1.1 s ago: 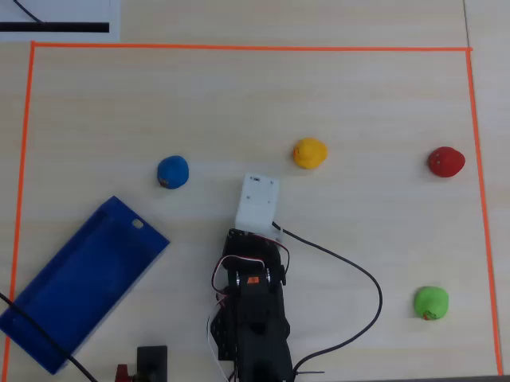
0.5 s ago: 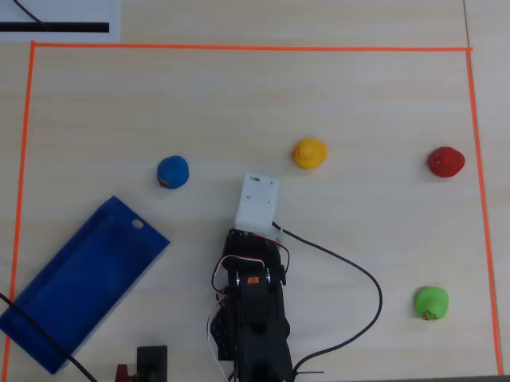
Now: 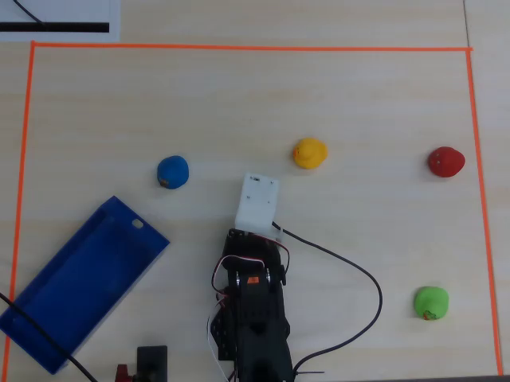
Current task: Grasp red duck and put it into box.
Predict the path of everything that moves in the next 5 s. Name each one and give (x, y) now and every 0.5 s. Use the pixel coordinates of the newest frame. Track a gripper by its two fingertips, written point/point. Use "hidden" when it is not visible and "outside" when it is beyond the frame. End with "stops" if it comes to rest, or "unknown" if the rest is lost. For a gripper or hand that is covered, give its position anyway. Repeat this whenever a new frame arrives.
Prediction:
gripper: (247, 237)/(244, 236) (247, 237)/(244, 236) (247, 237)/(244, 236) (247, 237)/(247, 237) (263, 205)/(249, 200) (347, 131)/(319, 111) (416, 117)/(388, 91) (441, 122)/(413, 99) (472, 147)/(447, 124) (462, 158)/(437, 137) (467, 163)/(462, 158)

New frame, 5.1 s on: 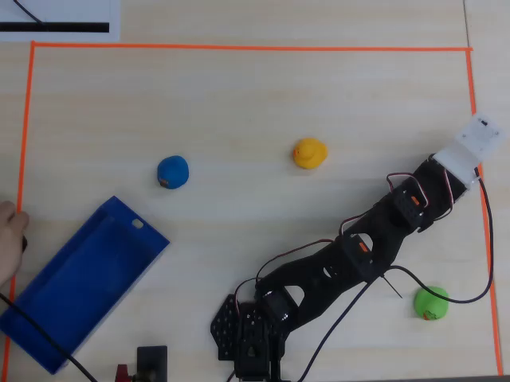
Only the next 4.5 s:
red duck: hidden (347, 125) (249, 167) hidden hidden hidden hidden (95, 308) stops
gripper: (466, 163)/(462, 160) (450, 129)/(447, 125) (239, 157)/(236, 153) (163, 224)/(158, 222) (92, 253)/(86, 253) (98, 254)/(84, 255) (145, 181)/(125, 177) (241, 182)/(241, 182) (248, 207)/(248, 207) (248, 236)/(247, 236)

